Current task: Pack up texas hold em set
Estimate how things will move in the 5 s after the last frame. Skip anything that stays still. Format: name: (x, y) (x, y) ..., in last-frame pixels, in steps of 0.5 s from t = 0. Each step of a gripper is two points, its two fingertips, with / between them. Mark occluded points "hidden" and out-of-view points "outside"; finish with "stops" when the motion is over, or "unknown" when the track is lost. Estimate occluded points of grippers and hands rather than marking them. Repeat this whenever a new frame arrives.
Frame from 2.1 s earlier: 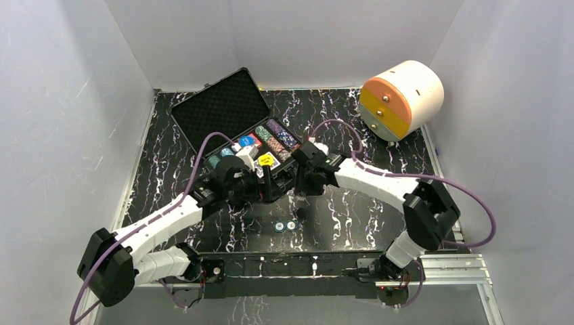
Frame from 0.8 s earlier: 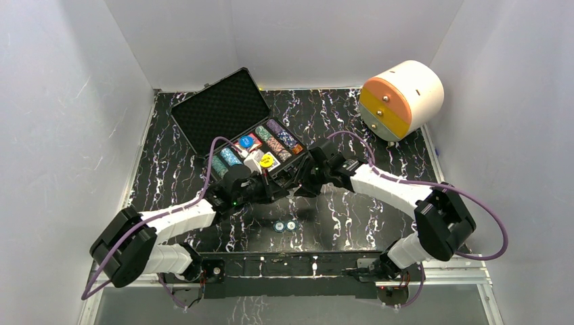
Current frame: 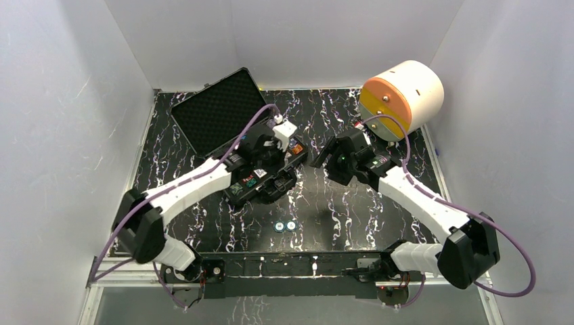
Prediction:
robot's left gripper: (284, 164)/(284, 164) (287, 156)/(287, 156) (286, 154)/(287, 156) (286, 152)/(288, 155) (288, 154)/(288, 154) (288, 156)/(288, 156) (282, 140)/(289, 145) (242, 117)/(266, 121) (210, 146)/(236, 140) (215, 152)/(240, 144) (219, 152)/(243, 145)
robot's right gripper: (311, 163)/(329, 175) (322, 178)/(340, 190) (323, 179)/(340, 191) (322, 180)/(339, 192) (322, 180)/(339, 192) (322, 181)/(339, 192) (313, 192)/(333, 199) (278, 216)/(300, 212) (270, 228)/(291, 219) (276, 226)/(296, 219) (280, 221)/(299, 216)

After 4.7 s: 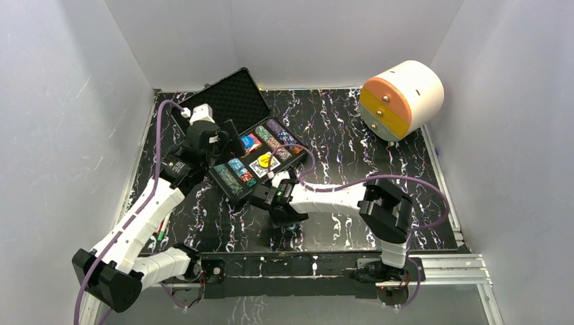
light blue poker chip: (279, 225) (288, 221) (288, 221) (295, 225) (295, 226) (294, 227) (295, 224) (300, 195) (296, 183) (291, 180) (287, 178)
light blue poker chip: (291, 225) (291, 225) (291, 225) (291, 228) (292, 228) (292, 229) (293, 225) (300, 196) (296, 184) (291, 181) (287, 179)
robot's left gripper: (218, 152)/(242, 144) (219, 153)/(244, 145) (220, 154)/(244, 147) (222, 154)/(245, 147) (223, 155)/(246, 148) (222, 155)/(245, 148) (223, 163)/(247, 156) (247, 177)/(266, 176) (275, 183)/(288, 185) (282, 184)/(290, 183) (284, 177)/(284, 177)
robot's right gripper: (282, 223)/(301, 218) (279, 210)/(295, 207) (282, 214)/(293, 210) (287, 221)/(298, 217) (285, 226)/(300, 219) (287, 229)/(298, 223) (289, 225)/(300, 221) (297, 184)/(308, 187) (290, 175)/(298, 182) (284, 174)/(291, 182) (281, 172)/(289, 181)

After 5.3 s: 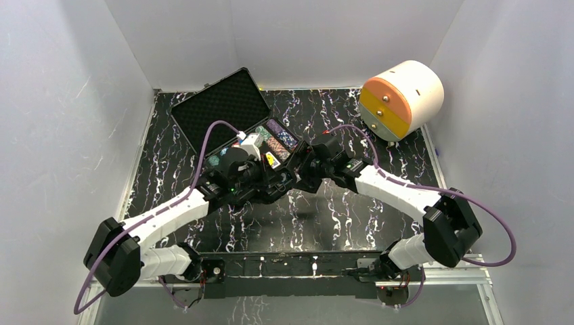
light blue poker chip: (283, 177) hidden hidden hidden hidden hidden (243, 172) stops
light blue poker chip: (283, 178) hidden hidden hidden hidden hidden (242, 171) stops
robot's left gripper: (282, 177)/(282, 177) (264, 179)/(264, 179) (252, 185)/(252, 185) (247, 180)/(249, 181) (246, 175)/(252, 180) (222, 144)/(246, 155) (168, 127)/(186, 120) (169, 123)/(178, 118) (172, 119)/(173, 118) (177, 118)/(178, 117) (190, 132)/(199, 130)
robot's right gripper: (277, 169)/(294, 185) (302, 166)/(318, 181) (305, 174)/(322, 189) (305, 174)/(321, 189) (304, 175)/(321, 190) (306, 177)/(324, 191) (309, 178)/(327, 191) (310, 178)/(328, 190) (321, 166)/(341, 177) (333, 147)/(353, 159) (335, 149)/(356, 160)

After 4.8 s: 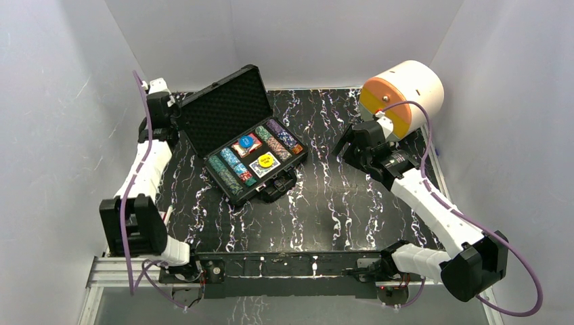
black poker case: (242, 136) (249, 144) (259, 154) (265, 156) stops
robot's left gripper: (180, 119)/(181, 119) (195, 137)/(210, 133) (234, 175)/(244, 168) (242, 158)/(249, 155) (253, 163)/(260, 161) (252, 165)/(259, 164) (252, 164)/(259, 163) (252, 164)/(259, 163) (252, 164)/(259, 163) (252, 164)/(259, 163) (241, 144)/(259, 142)
robot's right gripper: (334, 147)/(354, 159) (334, 150)/(355, 161) (331, 158)/(353, 167) (312, 168)/(329, 174) (296, 170)/(313, 180) (282, 173)/(297, 184) (281, 175)/(295, 187) (275, 162)/(288, 174) (274, 160)/(286, 171) (277, 161)/(285, 167) (288, 156)/(297, 162)

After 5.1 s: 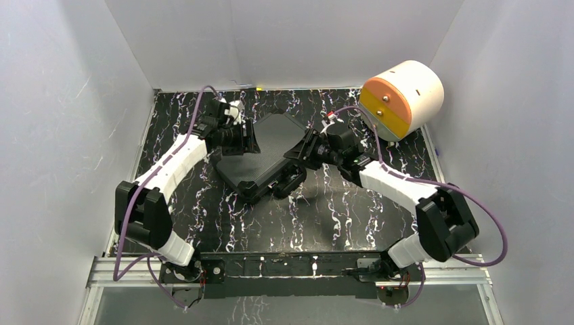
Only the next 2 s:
robot's left gripper: (244, 153)/(259, 151) (223, 139)/(244, 135) (229, 146)/(246, 144) (230, 146)/(241, 144) (231, 146)/(240, 144)
robot's right gripper: (285, 154)/(294, 159) (294, 174)/(299, 176) (288, 176)/(291, 177) stops

